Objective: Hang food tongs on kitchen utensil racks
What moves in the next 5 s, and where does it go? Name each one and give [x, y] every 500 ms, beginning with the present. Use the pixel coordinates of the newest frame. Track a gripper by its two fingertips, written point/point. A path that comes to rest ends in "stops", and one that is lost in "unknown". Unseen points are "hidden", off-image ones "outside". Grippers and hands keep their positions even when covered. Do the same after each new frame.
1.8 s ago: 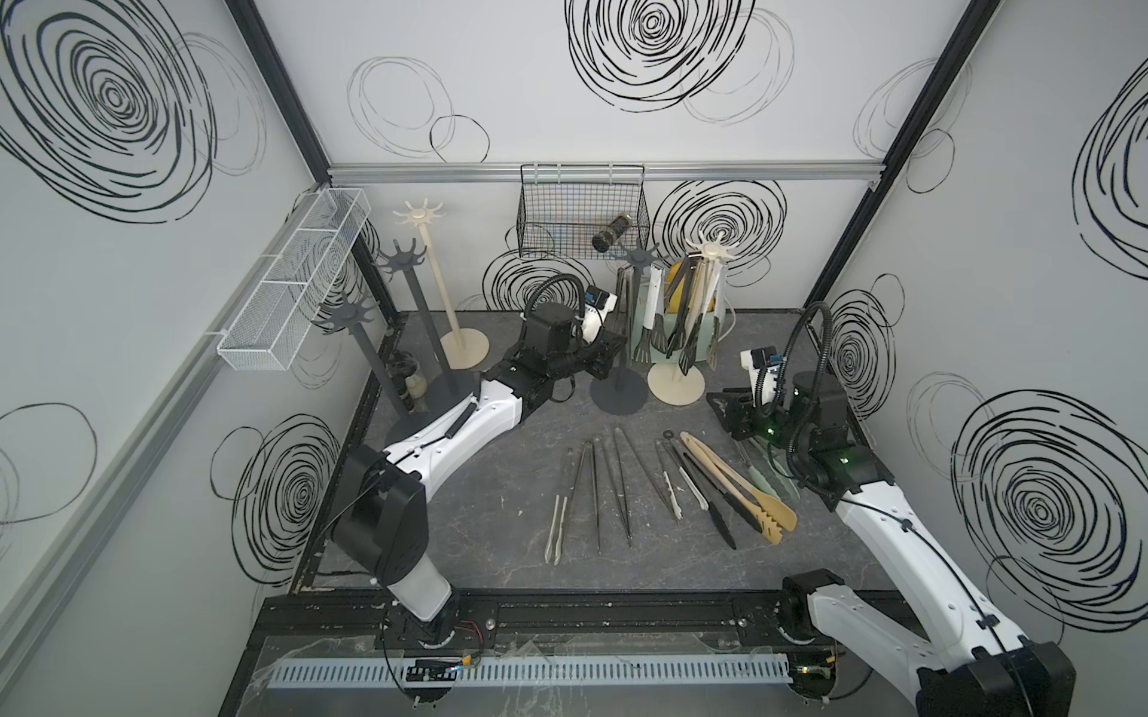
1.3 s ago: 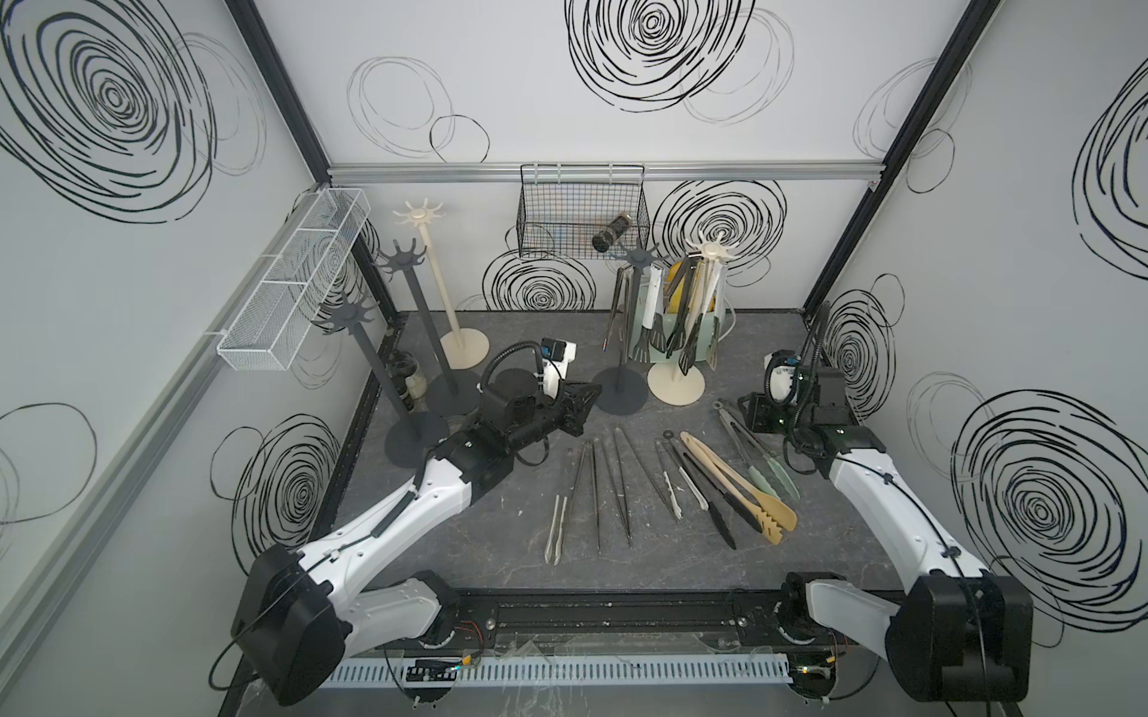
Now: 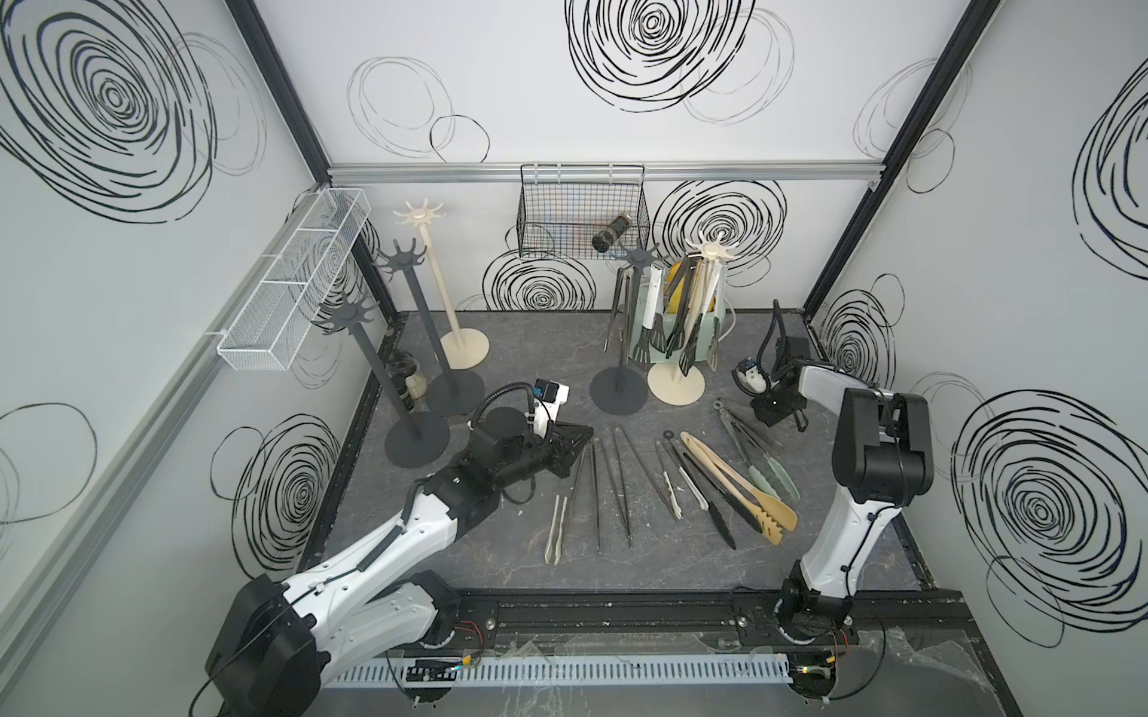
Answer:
U-shaped steel tongs: [753, 432] [773, 416] [813, 380] [808, 314] [704, 303] [640, 312] [636, 315] stops
robot's right gripper: [759, 418]/[772, 410] [772, 413]/[776, 410] [803, 403]/[804, 403] [837, 320]/[839, 320] [692, 304]/[694, 304] [655, 312]/[657, 311] [654, 313]/[655, 313] [655, 321]/[656, 320] [654, 320]/[655, 320] [652, 329]/[656, 328] [650, 345]/[660, 341]

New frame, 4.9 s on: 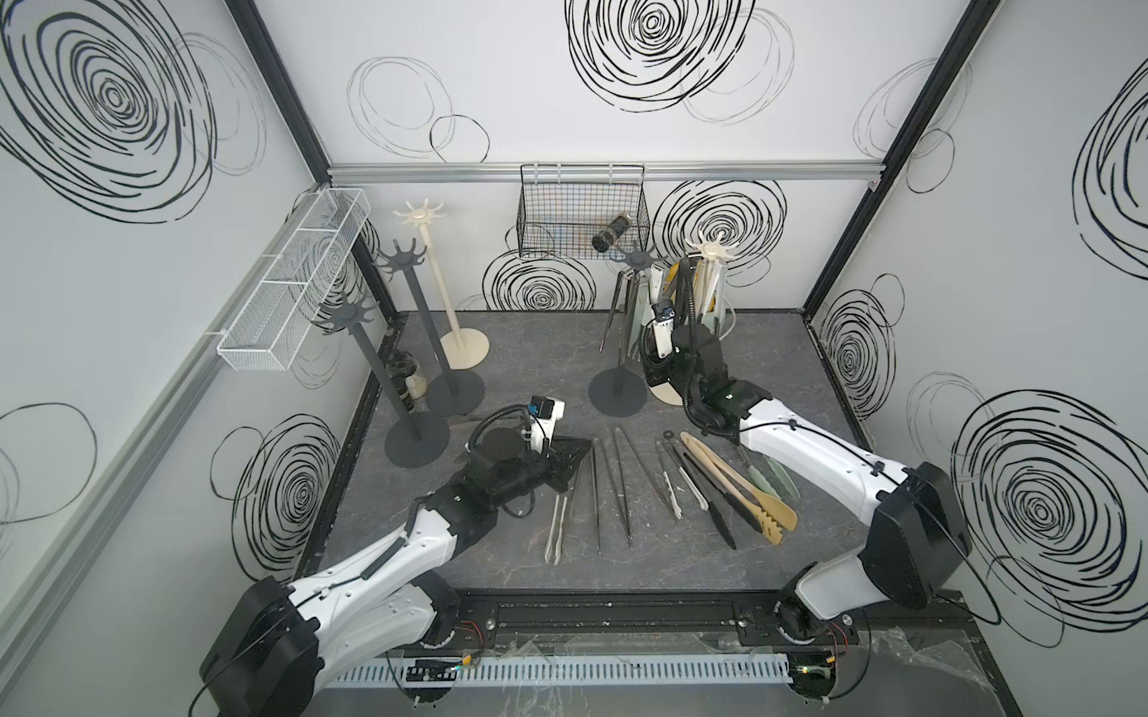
dark grey utensil rack: [384, 384] [384, 384] [384, 384] [384, 384] [384, 384] [384, 384] [383, 387] [381, 396] [397, 384] [461, 361] [529, 353]
robot's left gripper: [586, 442]/[591, 444] [545, 421]/[557, 421] [429, 416]/[467, 401] [372, 411]/[421, 385] [350, 407]/[398, 377] [350, 383]/[397, 357] [370, 368]/[378, 363] [367, 377]/[376, 371] [371, 374]/[381, 369] [457, 342]/[468, 342] [540, 326]/[549, 330]
robot's right gripper: [650, 340]/[658, 338] [677, 373]/[690, 368] [674, 378]/[687, 371] [667, 385]/[679, 377] [667, 385]/[680, 377] [651, 384]/[664, 376] [650, 383]/[663, 375] [660, 378]/[674, 370] [672, 387]/[686, 378] [678, 388]/[692, 379] [685, 389]/[699, 381]

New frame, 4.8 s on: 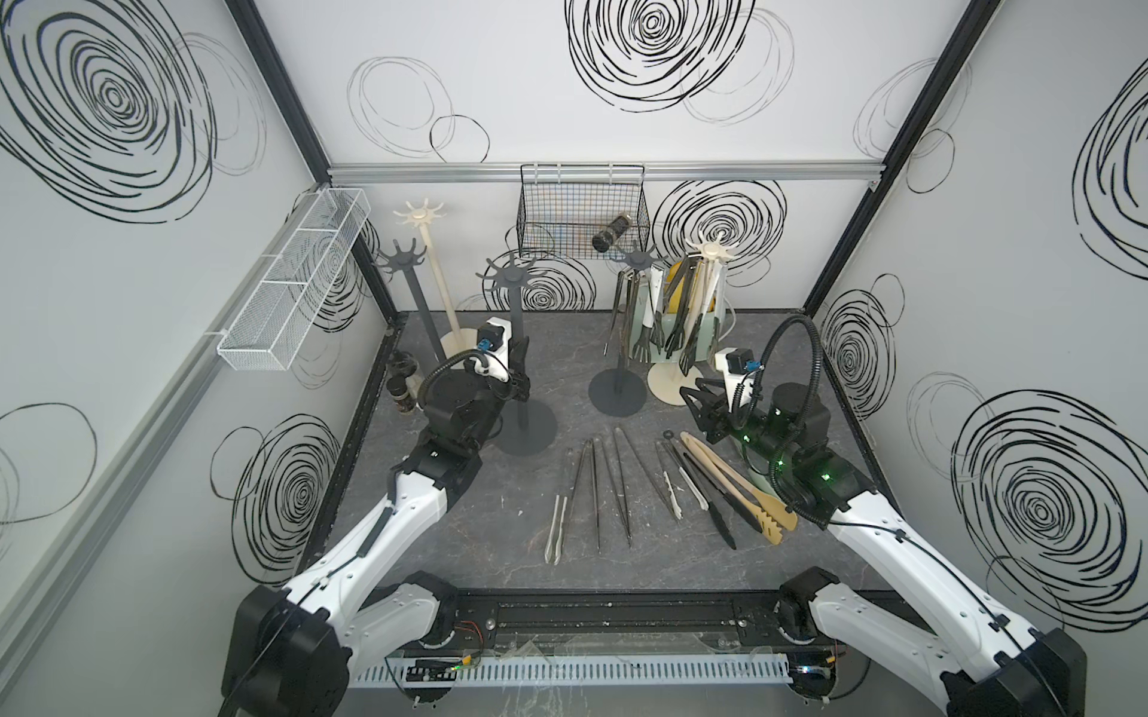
dark grey utensil rack: [520, 358] [542, 345] [558, 335] stops
robot's left gripper: [516, 335]/[525, 338] [552, 306]/[560, 310] [556, 311]/[564, 314] [558, 313]/[566, 316] [557, 315]/[565, 318] [550, 308]/[569, 315] [530, 311]/[557, 320] [510, 344]/[537, 348] [493, 412]/[521, 424] [480, 425]/[507, 438] [494, 439]/[504, 444]
robot's right gripper: [680, 390]/[695, 381] [696, 383]/[711, 376] [693, 381]/[708, 374] [695, 381]/[709, 375] [693, 383]/[707, 377] [694, 383]/[708, 377] [704, 384]/[719, 381] [723, 393]/[743, 392] stops

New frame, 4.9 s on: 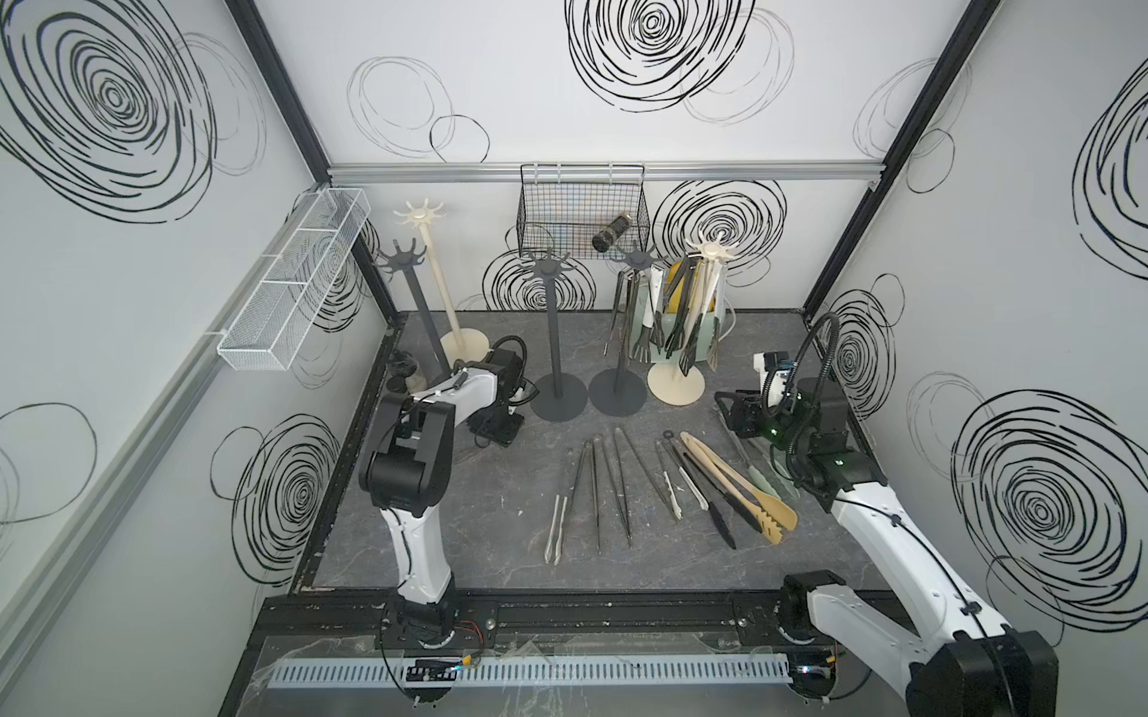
dark V-shaped metal tongs: [488, 430] [490, 428] [496, 394] [504, 366] [512, 341] [517, 319] [524, 318] [529, 317] [538, 318] stops
robot's left gripper: [489, 436]/[506, 444] [503, 443]/[503, 444] [511, 403]/[512, 403] [511, 365]/[512, 366] [519, 333]/[520, 333] [527, 303]/[528, 304] [535, 306]/[536, 307] [540, 312]/[541, 312] [544, 317]/[549, 320] [546, 327]/[554, 332] [537, 340]/[553, 347]
robot's right gripper: [715, 395]/[735, 393] [717, 394]/[737, 392] [723, 392]/[742, 390] [718, 391]/[736, 388] [709, 395]/[724, 390] [707, 396]/[723, 391] [707, 396]/[722, 391] [707, 397]/[722, 391] [707, 397]/[723, 391] [718, 397]/[736, 394] [736, 423]/[752, 425]

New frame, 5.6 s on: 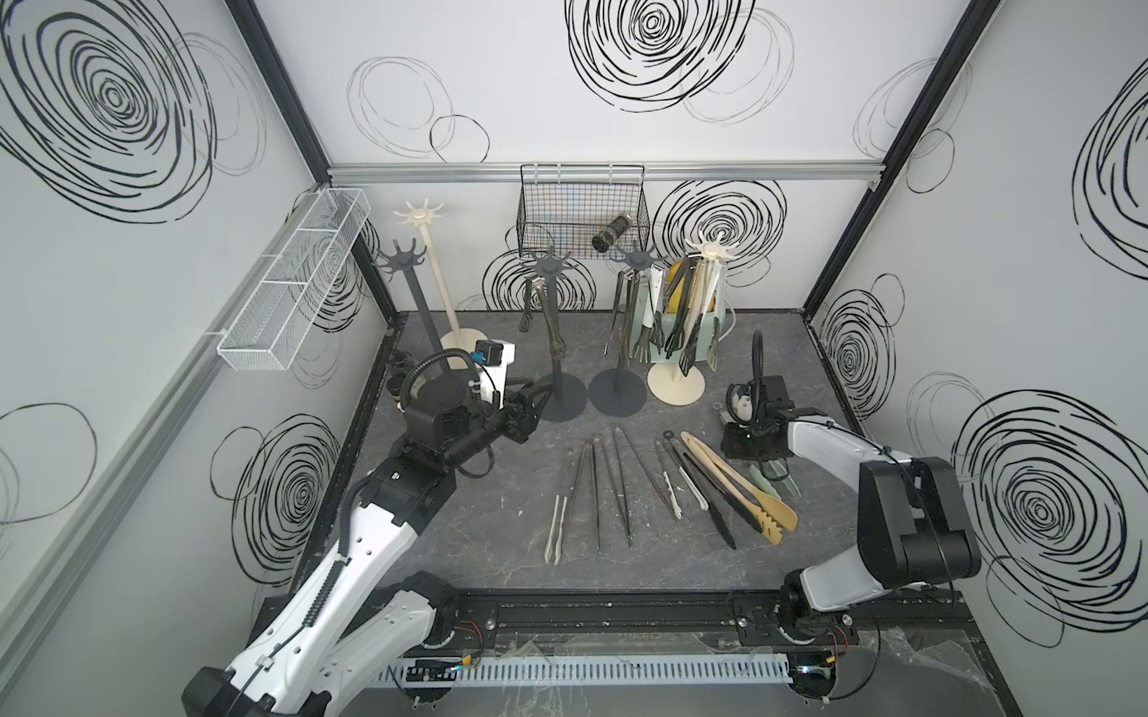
green-tipped tongs: [755, 455] [755, 455] [757, 455] [762, 453] [788, 440] [747, 398] [691, 350] [620, 347] [604, 345] stops
robot's left gripper: [534, 380]/[552, 387] [535, 388]/[553, 396] [537, 392]/[555, 400] [540, 396]/[557, 405] [543, 402]/[559, 411] [546, 411]/[561, 418] stops
robot's right gripper: [723, 447]/[740, 449] [729, 436]/[747, 437] [732, 449]/[746, 451] [744, 444]/[749, 445] [772, 436]/[777, 437] [794, 362]/[799, 363] [679, 344]/[683, 341] [593, 334]/[597, 331] stops

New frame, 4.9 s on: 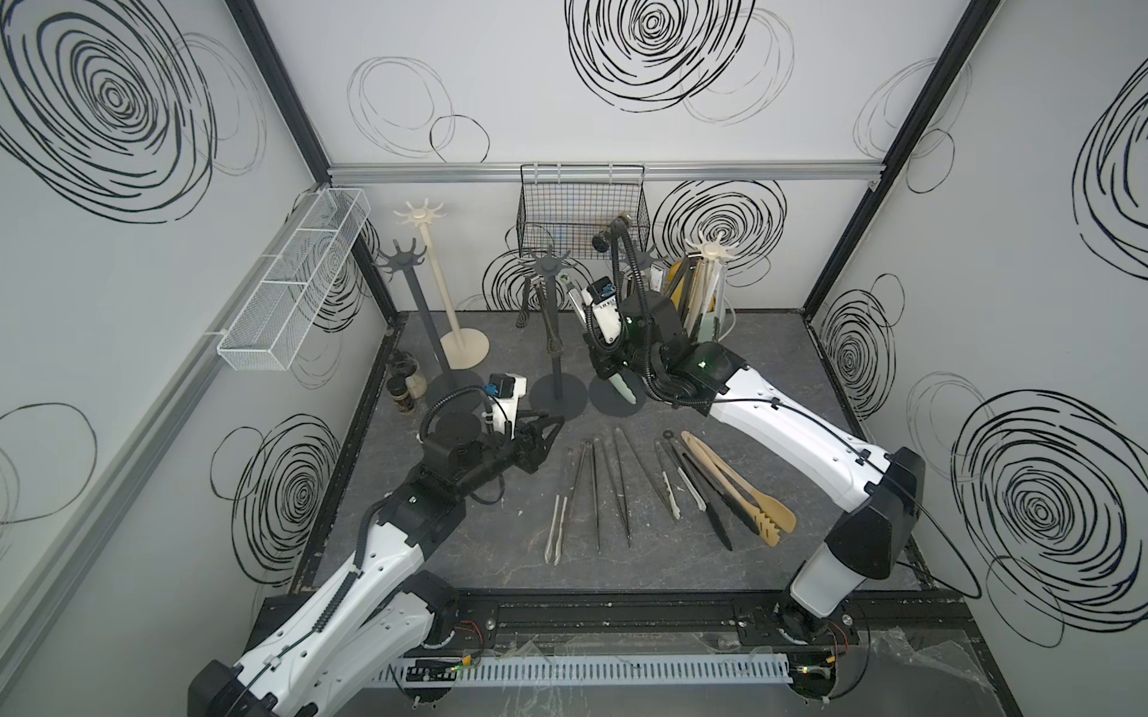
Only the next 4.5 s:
green-tipped tongs: [599, 342] [592, 339] [585, 333] [577, 330] [567, 326] stops
white-tipped slim tongs: [561, 509] [561, 509] [561, 509] [561, 509] [561, 509] [561, 509] [561, 509] [561, 509] [559, 490] [559, 428]
robot's left gripper: [548, 413]/[563, 420] [548, 414]/[563, 420] [548, 415]/[564, 422] [549, 422]/[565, 428] [555, 472]/[572, 477] [545, 500]/[559, 504] [544, 518]/[557, 521] [552, 521]/[557, 522] [549, 507]/[552, 508] [560, 423]/[563, 423]
robot's right gripper: [588, 334]/[592, 332] [583, 334]/[588, 331] [580, 337]/[587, 334] [583, 352]/[593, 347] [655, 369]/[668, 364] [696, 371]/[710, 367] [701, 374]/[713, 371] [704, 375]/[717, 372] stops

